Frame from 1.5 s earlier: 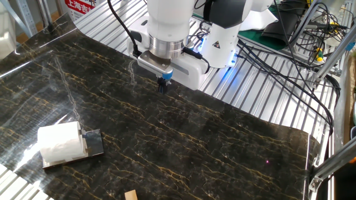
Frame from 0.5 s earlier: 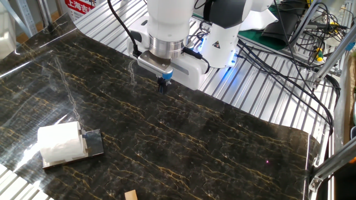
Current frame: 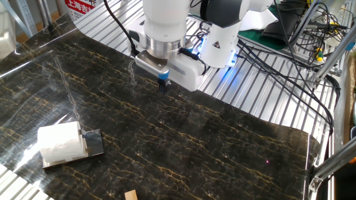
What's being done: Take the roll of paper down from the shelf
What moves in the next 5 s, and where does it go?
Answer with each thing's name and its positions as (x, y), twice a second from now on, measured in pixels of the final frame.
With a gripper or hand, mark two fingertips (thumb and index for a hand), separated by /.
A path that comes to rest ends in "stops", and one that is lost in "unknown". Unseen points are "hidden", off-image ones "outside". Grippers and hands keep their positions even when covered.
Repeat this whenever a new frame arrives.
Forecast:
gripper: (163, 91)/(163, 91) (163, 91)/(163, 91) (156, 91)/(156, 91) (146, 94)/(146, 94) (142, 94)/(142, 94) (140, 94)/(140, 94) (140, 95)/(140, 95) (140, 95)/(140, 95) (141, 95)/(141, 95) (140, 96)/(140, 96) (135, 101)/(135, 101)

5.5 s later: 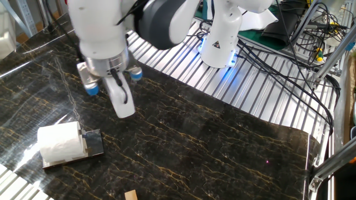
gripper: (119, 109)/(119, 109) (114, 111)/(114, 111) (102, 113)/(102, 113) (96, 113)/(96, 114) (86, 115)/(86, 115) (79, 115)/(79, 115) (73, 115)/(73, 115) (67, 114)/(67, 114) stops

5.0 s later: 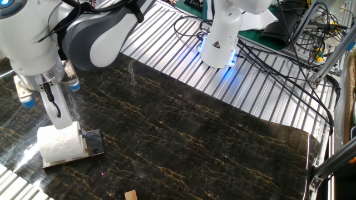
human hand: outside outside outside outside outside outside outside outside (128, 166)/(122, 155) (107, 162)/(103, 155) (120, 169)/(115, 163)
gripper: (65, 115)/(65, 115) (65, 116)/(65, 116) (65, 119)/(65, 119) (61, 126)/(61, 126) (61, 128)/(61, 128) (61, 128)/(61, 128) (61, 128)/(61, 128) (60, 125)/(62, 131) (57, 120)/(64, 143) stops

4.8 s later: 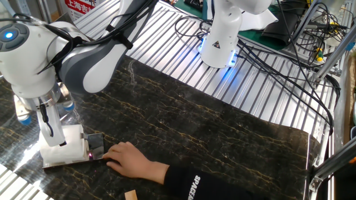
white paper roll: (62, 144) (62, 144) (62, 144) (62, 144) (62, 144) (62, 144) (61, 144) (61, 143) (61, 142) (62, 140) (68, 139)
human hand: (107, 164)/(103, 157) (140, 176)/(134, 171) outside outside outside outside outside outside outside outside outside
gripper: (57, 119)/(62, 142) (59, 120)/(64, 143) (60, 122)/(64, 146) (61, 123)/(64, 147) (61, 126)/(64, 149) (62, 126)/(64, 149) (62, 126)/(64, 149) (62, 126)/(64, 149) (62, 129)/(64, 144) (62, 127)/(63, 142) (68, 126)/(70, 140)

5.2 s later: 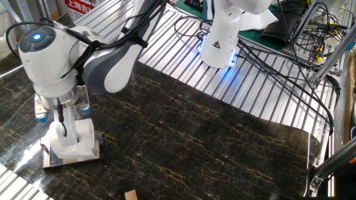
white paper roll: (72, 139) (80, 138) (87, 138) (93, 138) (106, 137) (119, 136) (130, 136) (131, 136) (132, 135) (137, 134) (145, 134)
gripper: (73, 125)/(74, 139) (81, 125)/(83, 139) (88, 125)/(90, 139) (94, 124)/(96, 138) (105, 124)/(107, 138) (114, 123)/(118, 137) (125, 121)/(132, 133) (126, 123)/(136, 133) (126, 121)/(138, 131) (126, 121)/(138, 130) (130, 121)/(144, 129)

